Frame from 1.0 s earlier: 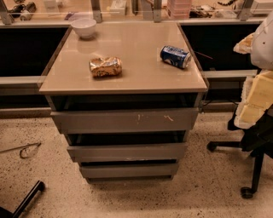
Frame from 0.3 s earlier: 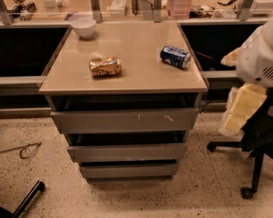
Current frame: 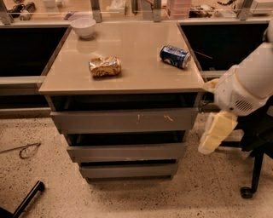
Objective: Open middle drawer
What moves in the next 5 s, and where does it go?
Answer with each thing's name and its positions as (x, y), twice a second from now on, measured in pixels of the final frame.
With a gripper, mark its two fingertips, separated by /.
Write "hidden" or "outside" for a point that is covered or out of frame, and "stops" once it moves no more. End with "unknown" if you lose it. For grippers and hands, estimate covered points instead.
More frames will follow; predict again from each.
robot gripper: (203, 87)/(203, 151) (189, 100)/(187, 160) (180, 113)/(177, 166) (172, 126)/(169, 173) (166, 134)/(165, 178) (159, 138)/(157, 181) (150, 142)/(146, 185) (149, 138)/(143, 181) (149, 137)/(142, 179) (142, 136)/(135, 176) (134, 136)/(130, 174)

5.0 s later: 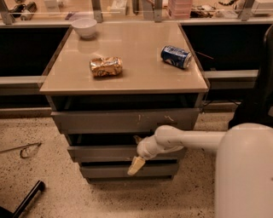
gray drawer: (126, 132) (126, 132) (126, 135) (126, 138) (126, 142) (127, 147) (127, 153) (127, 158) (127, 161) (127, 166) (127, 169)
robot gripper: (134, 136)/(130, 174) (132, 138)/(127, 176) (132, 143)/(128, 182) (134, 147)/(129, 187) (135, 153)/(131, 194) (138, 160)/(134, 203) (142, 166)/(137, 210) (145, 172)/(139, 216) (146, 175)/(140, 216) (148, 182)/(144, 216) (149, 186)/(145, 216)

